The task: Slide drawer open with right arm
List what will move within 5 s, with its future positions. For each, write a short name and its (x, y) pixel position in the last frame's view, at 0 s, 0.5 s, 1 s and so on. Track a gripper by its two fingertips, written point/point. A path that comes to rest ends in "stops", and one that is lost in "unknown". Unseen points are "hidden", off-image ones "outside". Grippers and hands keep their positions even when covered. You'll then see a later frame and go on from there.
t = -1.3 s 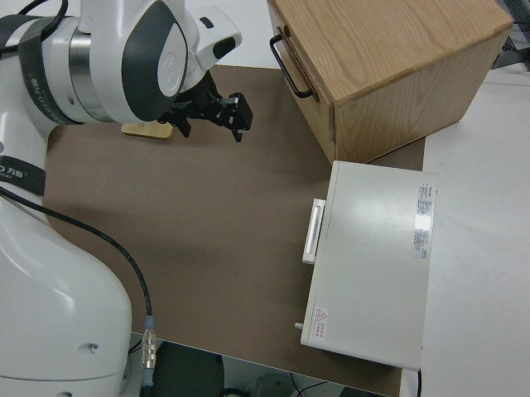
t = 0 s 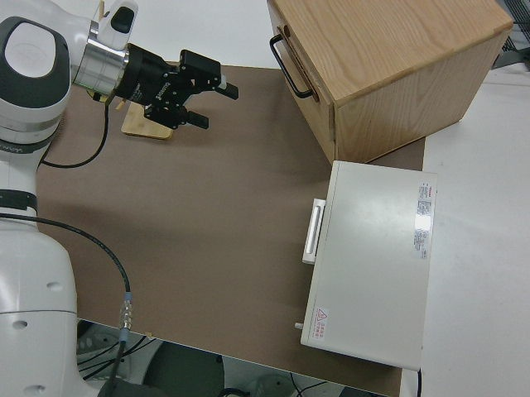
wooden drawer with black handle: (348, 55) (348, 55) (348, 55) (348, 55) (348, 55) (348, 55) (348, 55) (348, 55) (348, 55) (337, 59) (326, 64)
robot's right gripper: (244, 85)/(222, 118) (241, 59)/(231, 98) (243, 43)/(243, 82) (251, 54)/(252, 87) (265, 66)/(269, 94) (278, 65)/(283, 92) (284, 58)/(290, 86) (279, 55)/(284, 82) (292, 56)/(294, 69) (293, 60)/(294, 65) (283, 64)/(285, 69)

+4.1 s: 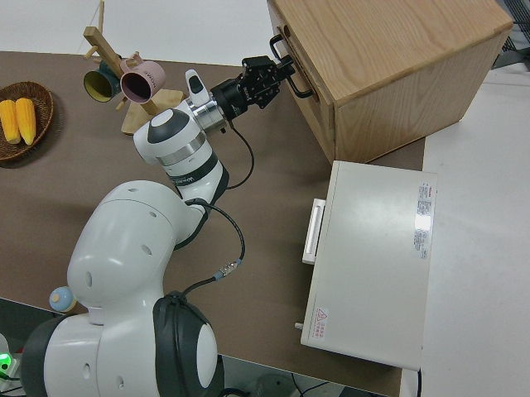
wooden drawer with black handle: (348, 55) (336, 60) (324, 65) (312, 70) (289, 79) (267, 88) (250, 95) stops
small green carton: hidden hidden hidden (296, 89) (271, 100) (247, 111) (229, 120) stops
robot's right gripper: (293, 57)/(295, 68) (293, 60)/(294, 65) (280, 65)/(281, 71) (251, 79)/(253, 84) (222, 92)/(225, 97) (200, 103)/(203, 107) (180, 112)/(182, 116) (178, 109)/(182, 116) (163, 101)/(177, 123) (158, 100)/(171, 122) (141, 107)/(141, 125)

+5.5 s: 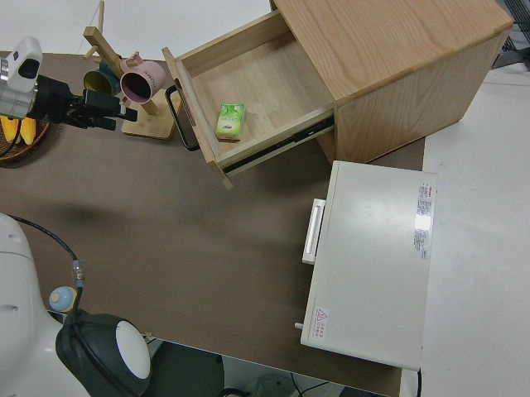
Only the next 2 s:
robot's right gripper: (137, 118)/(117, 127) (162, 119)/(125, 120) (223, 124)/(177, 123) (244, 125)/(196, 124) (260, 129)/(213, 127)

